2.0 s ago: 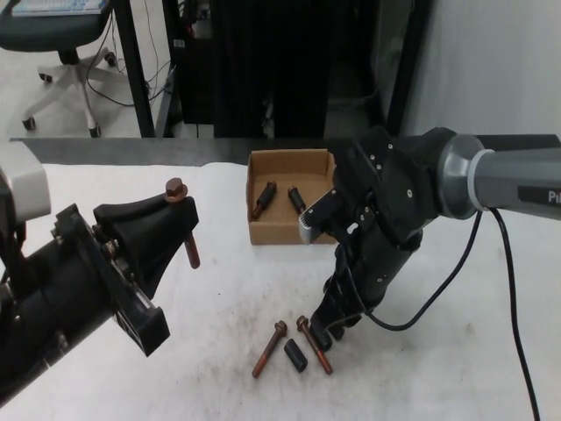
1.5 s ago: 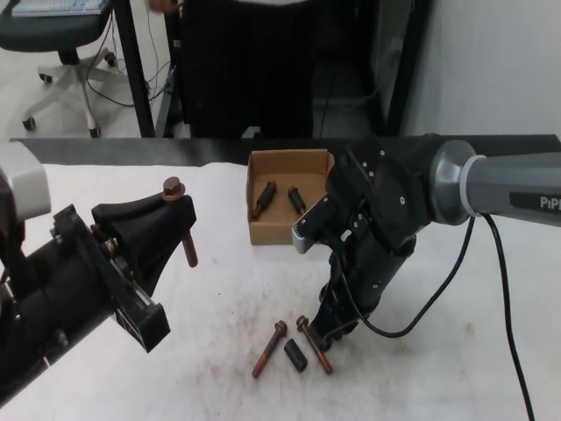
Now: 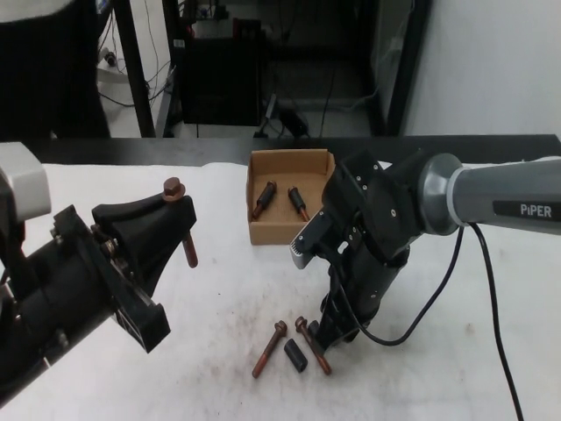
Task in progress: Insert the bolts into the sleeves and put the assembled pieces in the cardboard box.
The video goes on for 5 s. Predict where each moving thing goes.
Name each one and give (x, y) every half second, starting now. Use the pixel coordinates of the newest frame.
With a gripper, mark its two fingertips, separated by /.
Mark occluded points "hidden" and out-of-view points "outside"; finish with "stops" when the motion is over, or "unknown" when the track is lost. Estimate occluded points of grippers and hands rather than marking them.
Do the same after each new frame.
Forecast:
rusty bolt: (182, 222) (180, 199) (189, 164) (244, 81) (282, 102) (279, 86) (275, 77) (277, 112) (280, 146) (283, 152) (293, 159)
black sleeve: (345, 332) (341, 288) (329, 244) (281, 203) (288, 177) (282, 165) (283, 143) (283, 152) (282, 161) (283, 153) (292, 152)
left gripper: (176, 201)/(189, 212) (172, 177)/(187, 188) (180, 140)/(195, 152) (234, 53)/(248, 67) (275, 72)/(289, 89) (273, 59)/(287, 75) (269, 48)/(283, 66) (272, 84)/(285, 101) (274, 120)/(287, 137) (254, 64)/(280, 85) (224, 41)/(260, 72)
right gripper: (338, 339)/(352, 332) (335, 295)/(349, 286) (324, 252)/(337, 241) (277, 218)/(286, 198) (284, 188)/(293, 168) (276, 179)/(287, 158) (275, 159)/(288, 137) (274, 169)/(288, 146) (273, 179)/(288, 155) (274, 169)/(288, 146) (283, 164)/(296, 144)

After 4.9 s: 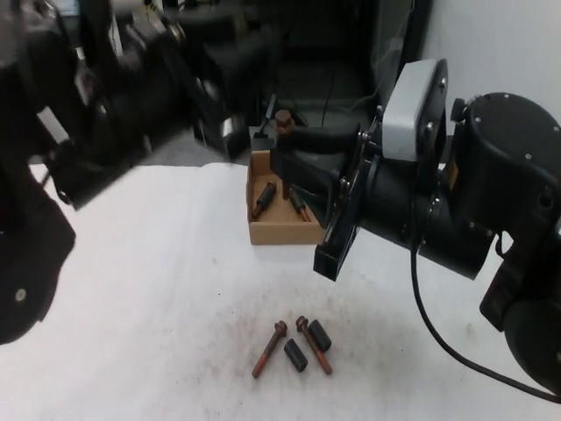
rusty bolt: (285, 155) (314, 168) (309, 182) (305, 183) hidden hidden hidden hidden hidden hidden hidden
black sleeve: (284, 147) (313, 164) (308, 176) (304, 177) hidden hidden hidden hidden hidden hidden hidden
left gripper: (238, 23)/(274, 47) (186, 92)/(218, 141) (182, 177)/(213, 216) (182, 182)/(214, 221) (200, 192)/(219, 231) (222, 237)/(235, 270) (237, 291)/(256, 314) (258, 328)/(283, 341) (262, 340)/(285, 350) (262, 344)/(284, 353) (262, 348)/(280, 356)
right gripper: (275, 161)/(288, 139) (304, 173)/(318, 155) (302, 178)/(315, 172) (298, 180)/(311, 174) (288, 165)/(310, 172) (311, 146)/(332, 166) (381, 174)/(394, 190) (490, 259)/(493, 247) (504, 271)/(506, 255) stops

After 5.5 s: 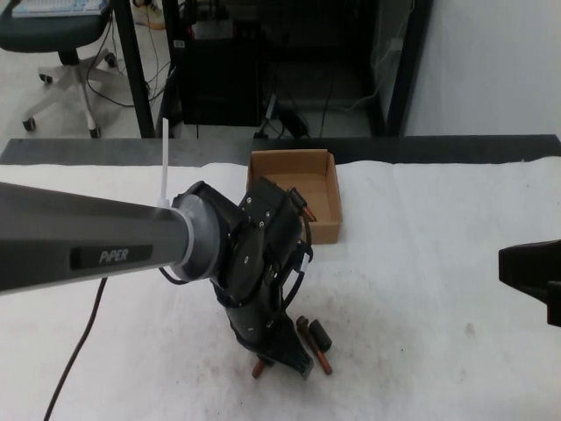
rusty bolt: (269, 349) (269, 349) (252, 342) (234, 358) (221, 370) (226, 369) (233, 338) (232, 221) (181, 214) (159, 185) (157, 184)
left gripper: (260, 352)/(273, 359) (261, 350)/(273, 355) (245, 338)/(257, 343) (229, 352)/(241, 358) (218, 363)/(230, 369) (223, 360)/(236, 366) (230, 326)/(242, 333) (228, 203)/(241, 211) (176, 189)/(187, 199) (153, 158)/(165, 167) (150, 158)/(163, 167)
right gripper: (503, 271)/(505, 255) (503, 271)/(505, 255) (503, 271)/(505, 255) (503, 271)/(505, 255) (503, 271)/(505, 255) (503, 271)/(505, 255) (486, 272)/(488, 256) (398, 270)/(405, 257) (312, 266)/(337, 258) (296, 310)/(317, 298) (290, 335)/(311, 322)

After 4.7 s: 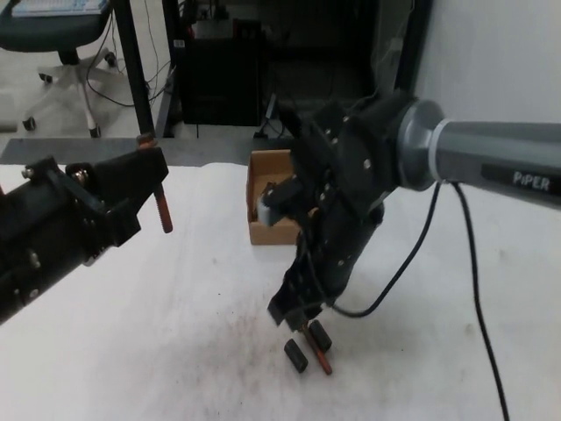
rusty bolt: (157, 183) (157, 185) (157, 185) (157, 185) (157, 185) (156, 184) (149, 167) (154, 106) (232, 106) (255, 120) (259, 134)
black sleeve: (295, 355) (295, 355) (295, 355) (295, 355) (296, 356) (297, 354) (287, 310) (264, 152) (262, 193) (262, 204) (263, 196)
left gripper: (150, 156)/(163, 166) (150, 159)/(163, 168) (150, 159)/(163, 169) (150, 160)/(163, 169) (150, 160)/(163, 169) (148, 158)/(162, 168) (141, 141)/(154, 150) (142, 80)/(159, 92) (224, 77)/(238, 92) (249, 90)/(261, 107) (254, 105)/(265, 122)
right gripper: (294, 325)/(314, 310) (288, 341)/(309, 330) (292, 356)/(311, 343) (295, 370)/(313, 355) (294, 370)/(310, 357) (292, 364)/(305, 354) (281, 317)/(294, 308) (258, 165)/(268, 147) (257, 208)/(265, 185) (257, 219)/(265, 196) (257, 211)/(266, 187)

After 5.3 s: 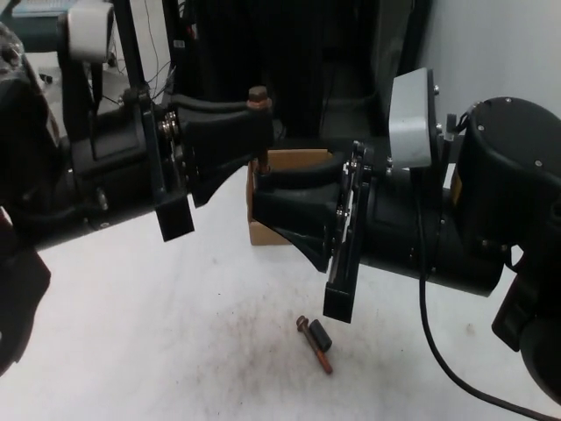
rusty bolt: (261, 142) (265, 161) (267, 160) (274, 160) (273, 201) (286, 173) (295, 174) (304, 175) (295, 189) (287, 199) (286, 201)
black sleeve: (263, 191) (264, 189) (267, 187) (270, 187) (273, 195) (287, 166) (295, 169) (303, 171) (293, 182) (287, 198) (286, 202)
left gripper: (257, 113)/(267, 131) (260, 132)/(271, 152) (256, 130)/(275, 165) (267, 128)/(292, 165) (266, 139)/(287, 170) (195, 0)/(235, 9) (199, 129)/(226, 151) (204, 258)/(217, 293) (205, 284)/(215, 322) (205, 284)/(215, 322) (206, 285)/(213, 327)
right gripper: (257, 206)/(266, 182) (257, 203)/(267, 179) (260, 198)/(272, 176) (263, 198)/(274, 176) (264, 206)/(277, 183) (278, 176)/(292, 154) (287, 176)/(301, 161) (296, 175)/(310, 167) (288, 184)/(301, 179) (281, 176)/(302, 173) (289, 206)/(311, 204)

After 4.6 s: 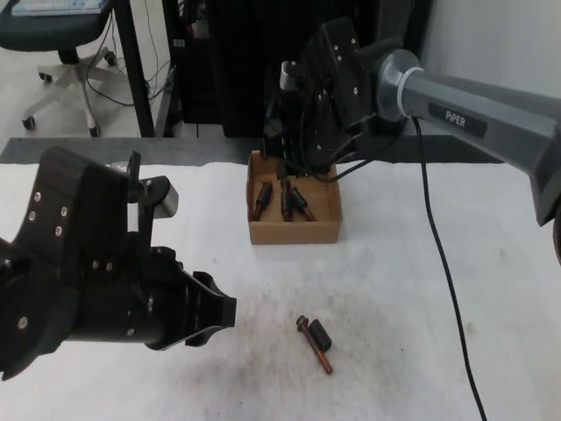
black sleeve: (320, 336) (320, 336) (320, 336) (320, 336) (320, 336) (320, 336) (311, 319) (295, 290) (267, 267) (250, 267) (279, 310)
left gripper: (205, 284)/(215, 322) (206, 285)/(212, 329) (207, 287)/(210, 335) (209, 288)/(207, 342) stops
right gripper: (280, 174)/(302, 171) (291, 214)/(313, 213) (303, 254)/(323, 254) (315, 294)/(334, 296) (312, 332)/(335, 326) (314, 341)/(335, 335) (305, 321)/(323, 317) (290, 289)/(306, 285) (264, 260)/(276, 266) (249, 256)/(258, 271) (276, 302)/(288, 312)

